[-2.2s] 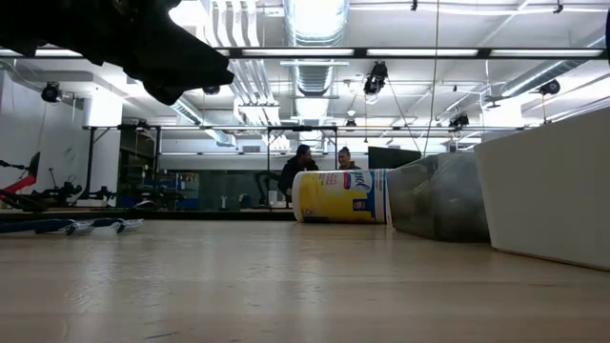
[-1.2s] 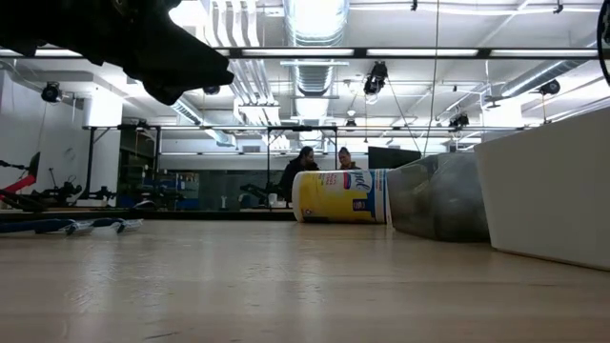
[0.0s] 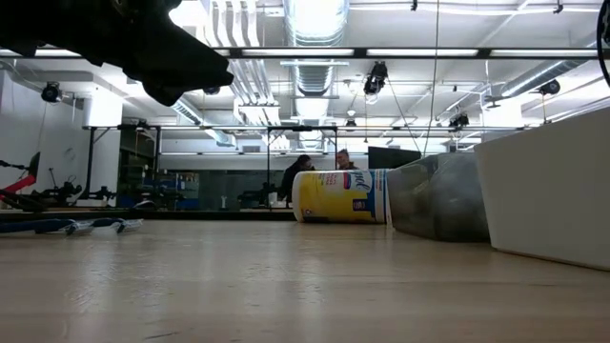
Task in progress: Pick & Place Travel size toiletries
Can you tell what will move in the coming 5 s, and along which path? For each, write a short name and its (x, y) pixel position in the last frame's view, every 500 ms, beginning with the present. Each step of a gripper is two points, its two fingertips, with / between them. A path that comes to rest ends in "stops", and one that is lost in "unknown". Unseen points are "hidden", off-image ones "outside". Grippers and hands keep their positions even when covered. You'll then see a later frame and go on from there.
blue disposable razor: (40, 227) (40, 227) (40, 227) (40, 227) (40, 227) (40, 227) (40, 227) (40, 227) (39, 227) (79, 211) (144, 154)
robot's left gripper: (230, 77)/(226, 65) (228, 81)/(224, 69) (217, 103)/(210, 93) (180, 133)/(171, 129) (155, 141)/(143, 136) (87, 173)/(75, 175) (52, 207)/(42, 214) (43, 226)/(33, 232) (42, 229)/(40, 230) (82, 215)/(80, 216) (180, 153)/(179, 152)
robot's right gripper: outside outside outside outside outside/(599, 53) (561, 22)/(544, 43) (552, 42)/(532, 66) (554, 18)/(530, 45) (548, 25)/(534, 41) (505, 46)/(502, 52) (478, 52)/(473, 67)

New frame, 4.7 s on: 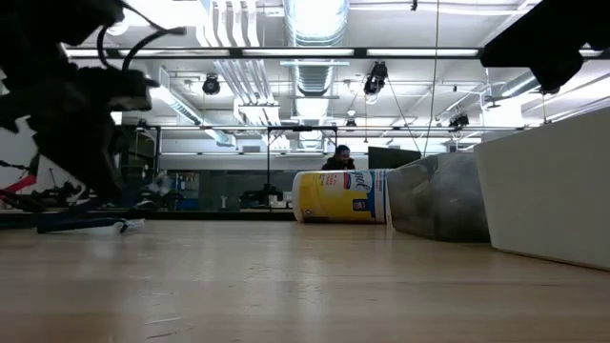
blue disposable razor: (107, 200) (169, 123) (232, 46) (242, 13) (272, 3) (292, 5) (313, 8) (322, 12) (324, 18) (326, 28) (328, 41)
robot's left gripper: (119, 198)/(118, 198) (209, 115)/(208, 113) (238, 46)/(238, 43) (252, 14)/(251, 10) outside outside outside (335, 16)/(335, 10) (337, 13)/(337, 8) (338, 21)/(338, 15) (336, 34)/(337, 30)
robot's right gripper: (487, 54)/(483, 62) (476, 48)/(471, 69) (449, 48)/(450, 71) (423, 43)/(424, 61) (344, 32)/(345, 44) (326, 45)/(327, 52) (325, 38)/(327, 53) (325, 29)/(326, 50) (320, 29)/(320, 41) (321, 40)/(321, 41) (324, 52)/(324, 55)

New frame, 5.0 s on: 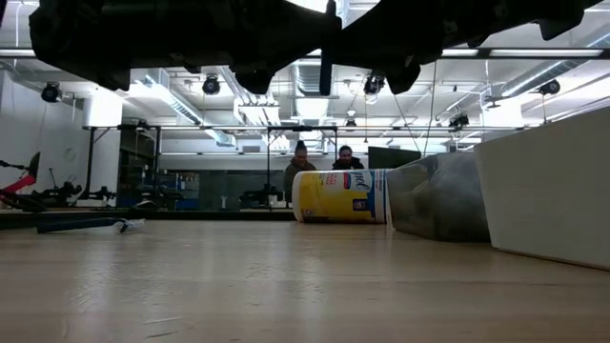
blue disposable razor: (328, 41) (331, 42) (345, 33) (407, 7) hidden hidden hidden hidden hidden hidden hidden
robot's left gripper: (336, 34)/(337, 30) (328, 48)/(329, 38) (309, 52)/(309, 39) (281, 59)/(278, 45) (278, 63)/(274, 49) (278, 62)/(274, 49) (278, 62)/(274, 49) (278, 63)/(274, 49) (276, 66)/(274, 52) stops
robot's right gripper: (324, 52)/(324, 55) (326, 55)/(326, 58) (340, 52)/(340, 55) (395, 5)/(393, 9) outside/(499, 3) outside outside outside outside outside outside

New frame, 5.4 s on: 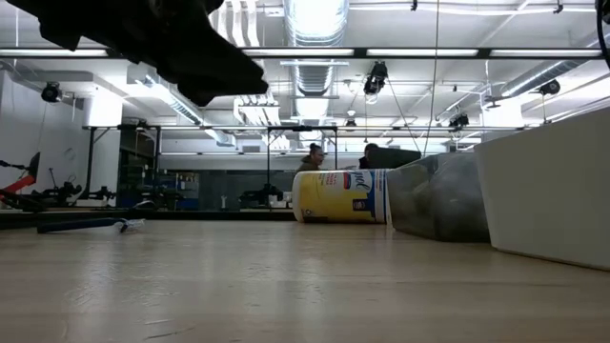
blue disposable razor: (91, 226) (91, 226) (91, 226) (91, 226) (91, 226) (107, 219) (145, 193) (197, 143) (250, 96) (308, 60) (342, 26)
robot's left gripper: (265, 87)/(261, 74) (216, 116)/(210, 108) (160, 158)/(153, 160) (131, 176)/(127, 182) (97, 219)/(90, 226) (99, 224)/(96, 226) (160, 193)/(157, 193) (206, 143)/(204, 142) (255, 101)/(254, 99) (318, 70)/(319, 67) (351, 24)/(351, 20)
robot's right gripper: outside outside outside outside/(577, 12) outside outside outside/(546, 10) outside/(509, 32) (485, 28)/(475, 55) (437, 65)/(436, 77) (388, 85)/(388, 92)

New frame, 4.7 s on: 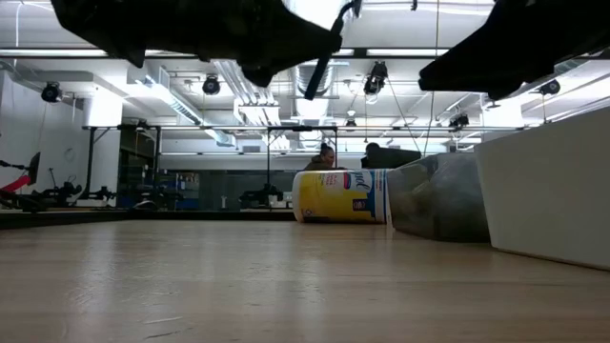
blue disposable razor: (331, 46) (344, 25) (347, 24) (347, 25) (346, 27) (347, 29) (346, 32) (363, 30) (404, 21) (446, 17) (487, 36)
robot's left gripper: (335, 50)/(336, 48) (354, 26)/(355, 22) (357, 16)/(357, 12) (357, 16)/(357, 12) (356, 23)/(356, 19) (355, 24)/(356, 20) (355, 26)/(356, 22) (355, 32)/(355, 27) (336, 31)/(335, 19) outside outside
robot's right gripper: (422, 80)/(421, 87) (370, 82)/(371, 91) (347, 32)/(345, 56) (319, 42)/(319, 65) (306, 51)/(306, 60) (314, 56)/(314, 62) (321, 59)/(320, 65) (323, 65)/(323, 69) (365, 52)/(364, 56) (433, 47)/(432, 51) (470, 66)/(468, 70)

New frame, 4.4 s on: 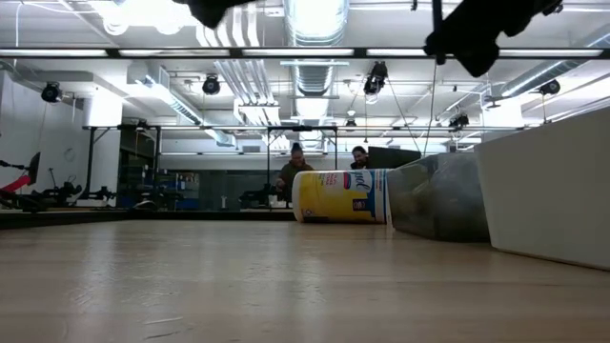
blue disposable razor: (437, 13) (478, 32) (519, 51) (560, 71) hidden hidden hidden hidden hidden hidden hidden
robot's right gripper: (422, 47)/(421, 52) (457, 55)/(455, 60) (525, 82)/(522, 88) outside outside outside outside outside outside outside outside

